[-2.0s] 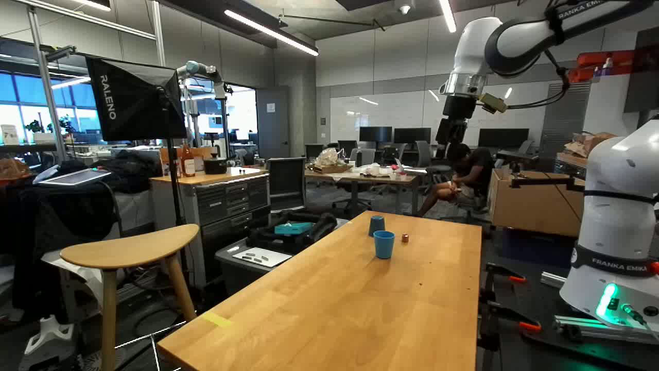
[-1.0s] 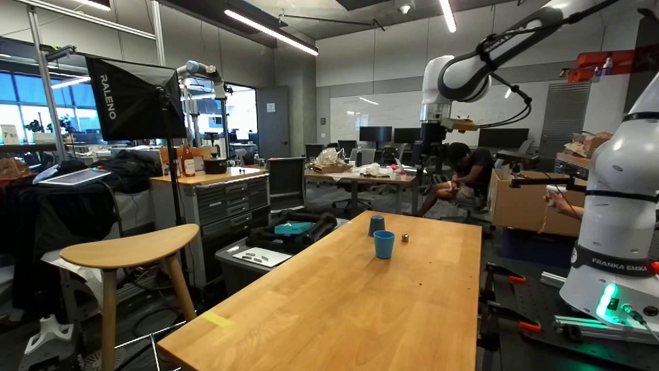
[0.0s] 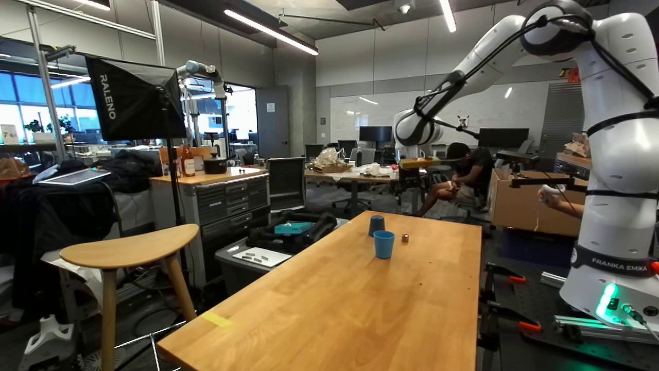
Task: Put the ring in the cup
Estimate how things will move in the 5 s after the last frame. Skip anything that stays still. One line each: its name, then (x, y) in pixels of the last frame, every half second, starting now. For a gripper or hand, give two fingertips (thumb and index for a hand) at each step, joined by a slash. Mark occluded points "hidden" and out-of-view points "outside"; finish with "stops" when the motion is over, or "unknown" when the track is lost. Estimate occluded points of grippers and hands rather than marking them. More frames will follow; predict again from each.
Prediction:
small metal ring: (405, 238) (405, 238) (405, 238) (404, 238) (403, 238) (405, 239) (406, 239) (406, 239) (406, 239) (404, 231) (397, 218)
operator's hand: (547, 188)/(540, 193) (553, 195)/(545, 200) (558, 201)/(550, 207) (562, 205)/(554, 210) (563, 204)/(555, 208) (565, 203)/(557, 208) (565, 204)/(556, 209) (563, 205)/(555, 211) (565, 201)/(557, 206) (571, 177)/(564, 181) (563, 168)/(556, 173)
gripper: (423, 202)/(401, 205) (417, 218)/(396, 221) (415, 234)/(394, 235) (412, 239)/(392, 240) (409, 240)/(398, 240) (411, 237)/(402, 236) (412, 236)/(402, 236) (417, 235)/(396, 235) (412, 240)/(400, 240) (409, 237)/(402, 237) (404, 218)/(397, 218)

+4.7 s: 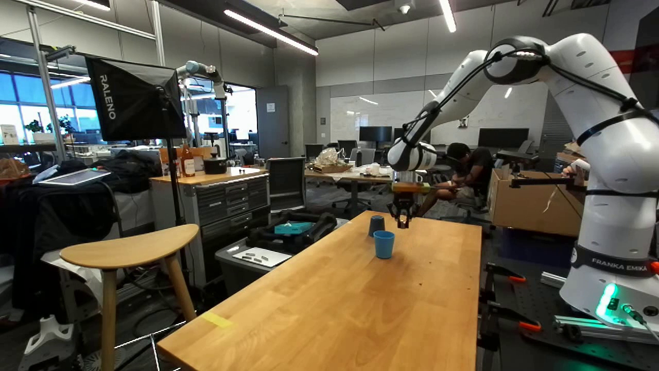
small metal ring: (403, 225) (393, 212) (386, 218) (380, 226) (379, 229) (382, 229) (388, 230) (392, 229) (395, 222) (400, 220) (401, 227)
light blue plastic cup: (384, 244) (384, 244) (384, 244) (384, 244) (384, 244) (386, 245) (392, 246) (396, 246) stops
operator's hand: (575, 165)/(567, 169) (552, 172)/(545, 176) (543, 181)/(535, 186) (538, 189)/(529, 194) (544, 190)/(536, 196) (553, 190)/(545, 195) (557, 188)/(549, 193) (563, 179)/(555, 184) (569, 170)/(561, 174) (560, 181)/(552, 187) (554, 188)/(546, 191)
gripper: (407, 228)/(400, 228) (398, 215)/(391, 215) (390, 221)/(383, 221) (385, 230)/(377, 230) (384, 232)/(376, 232) (387, 232)/(379, 233) (393, 232)/(385, 233) (397, 233)/(389, 233) (399, 224)/(392, 224) (405, 224)/(398, 224) (407, 231)/(400, 231)

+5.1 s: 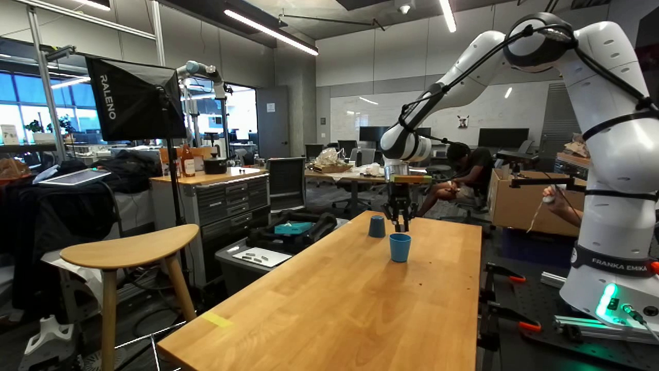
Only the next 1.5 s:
operator's hand: (553, 189)/(545, 192) (559, 180)/(551, 183) (564, 171)/(557, 175) (569, 163)/(562, 167)

